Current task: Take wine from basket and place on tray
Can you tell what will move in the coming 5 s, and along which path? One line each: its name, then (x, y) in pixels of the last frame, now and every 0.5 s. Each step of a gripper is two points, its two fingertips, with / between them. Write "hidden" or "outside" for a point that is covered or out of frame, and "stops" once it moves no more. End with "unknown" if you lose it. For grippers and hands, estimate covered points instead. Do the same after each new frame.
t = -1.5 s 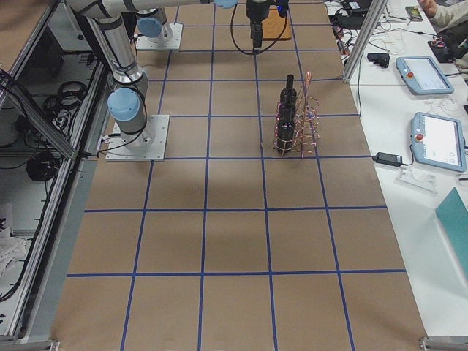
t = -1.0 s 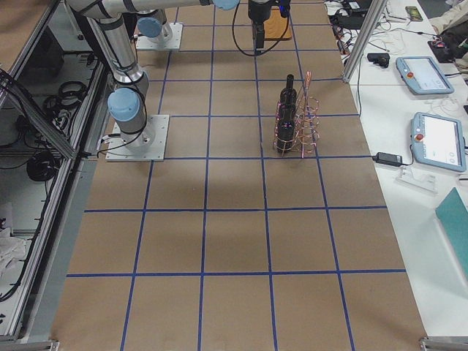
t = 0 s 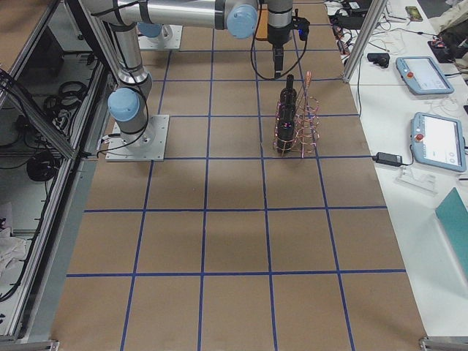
dark wine bottle: (287, 116) (287, 116) (287, 116) (287, 116) (287, 116) (287, 116) (287, 116) (287, 116) (287, 116) (289, 113) (284, 102)
robot's right gripper: (278, 67)/(278, 81) (284, 78)/(285, 92) (285, 84)/(287, 99) (288, 85)/(289, 100) (289, 88)/(290, 104) (288, 92)/(288, 106) (287, 93)/(288, 106) (287, 96)/(288, 107) (287, 97)/(288, 105) (288, 98)/(288, 104) (291, 90)/(291, 95)

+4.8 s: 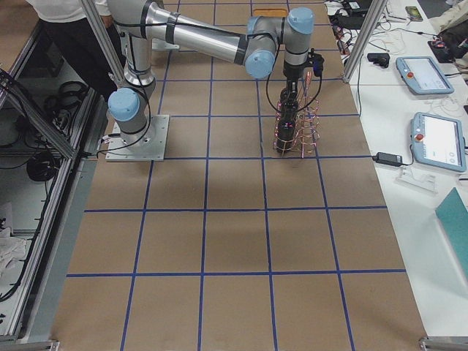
dark wine bottle: (290, 111) (277, 90) (265, 69) (252, 48) (246, 47) (241, 48) (237, 49) (234, 48) stops
robot's right gripper: (290, 95)/(290, 101) (290, 76)/(291, 82) (272, 46)/(272, 52) (252, 26)/(251, 30) (247, 23)/(246, 27) (243, 28)/(242, 32) (238, 32)/(236, 36) (234, 31)/(232, 35) (233, 31)/(231, 36) (245, 24)/(243, 35) (257, 28)/(257, 41)

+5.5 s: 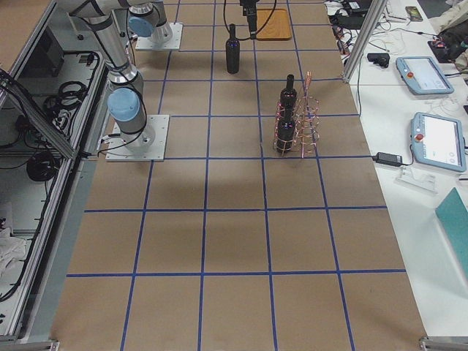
dark wine bottle: (233, 51) (233, 51) (233, 51) (233, 51) (233, 51) (245, 38) (262, 20) (274, 7) (271, 9) (268, 10) (267, 11)
robot's left gripper: (242, 8)/(245, 18) (240, 20)/(242, 31) (236, 24)/(237, 34) (234, 27)/(235, 37) (234, 31)/(234, 35) (244, 20)/(244, 23) outside outside outside outside outside
robot's right gripper: (253, 27)/(254, 40) (256, 31)/(256, 46) (254, 34)/(256, 48) (248, 37)/(250, 51) (246, 39)/(248, 53) (246, 40)/(248, 54) stops

